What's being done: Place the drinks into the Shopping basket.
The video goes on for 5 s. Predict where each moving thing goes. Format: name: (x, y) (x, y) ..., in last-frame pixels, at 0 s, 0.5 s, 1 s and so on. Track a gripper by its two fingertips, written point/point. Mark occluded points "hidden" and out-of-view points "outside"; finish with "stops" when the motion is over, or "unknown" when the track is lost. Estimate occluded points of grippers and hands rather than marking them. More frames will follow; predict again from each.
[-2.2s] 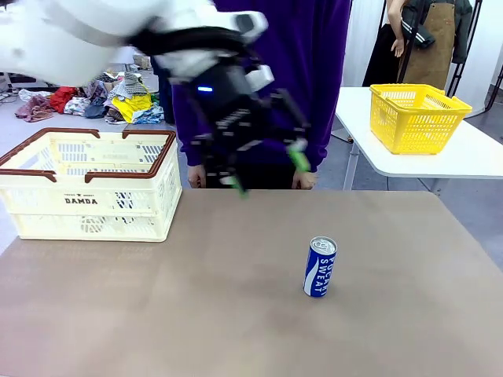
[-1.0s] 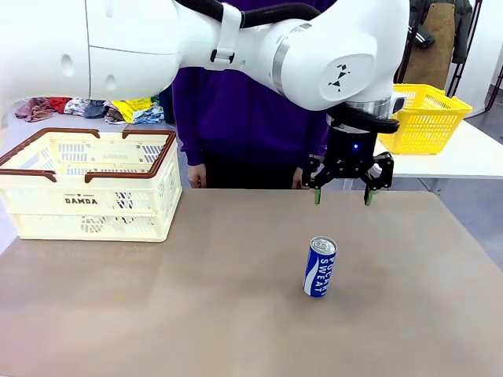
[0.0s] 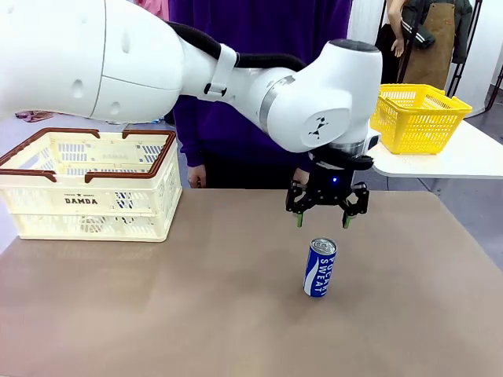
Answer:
blue Pocari Sweat can: (320, 267) (320, 267) (320, 267) (320, 268) (320, 269) (319, 269) (307, 216) (290, 192) (287, 180) (229, 100) (153, 98)
robot's left gripper: (345, 225)/(302, 221) (336, 249)/(294, 248) (339, 258)/(298, 256) (342, 258)/(301, 256) (333, 261)/(308, 259) (333, 261)/(307, 259) (323, 214)/(296, 212) (306, 184)/(278, 183) (313, 188)/(285, 187) (248, 86)/(225, 92) (159, 81)/(137, 83)

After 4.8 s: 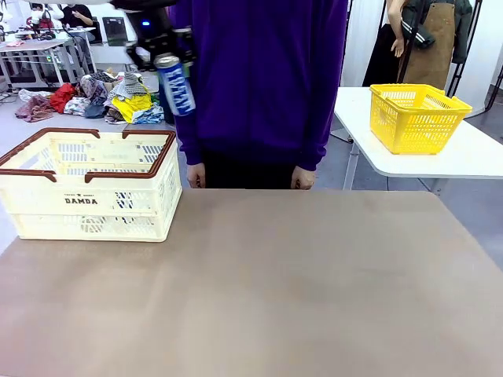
blue Pocari Sweat can: (176, 86) (118, 117) (111, 128) (125, 131) (134, 142) (136, 152) (137, 160) (138, 168) (139, 177) (139, 185) (139, 185)
robot's left gripper: (197, 73)/(175, 77) (126, 99)/(102, 99) (129, 121)/(106, 123) (135, 120)/(113, 121) (148, 131)/(128, 131) (152, 147)/(134, 144) (151, 157)/(134, 154) (151, 159)/(134, 157) (153, 160)/(130, 157) (154, 154)/(127, 151) (131, 97)/(101, 99)

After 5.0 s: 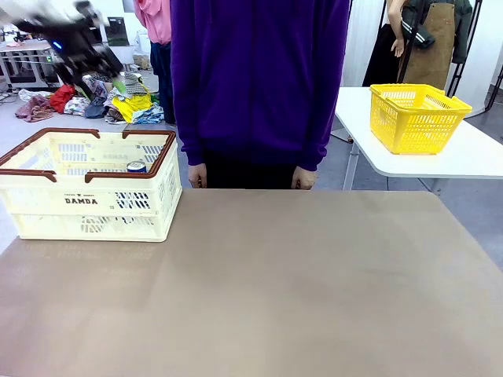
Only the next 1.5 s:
robot's left gripper: (131, 97)/(101, 99) (41, 46)/(38, 73) outside/(14, 111) (3, 76)/(17, 112)

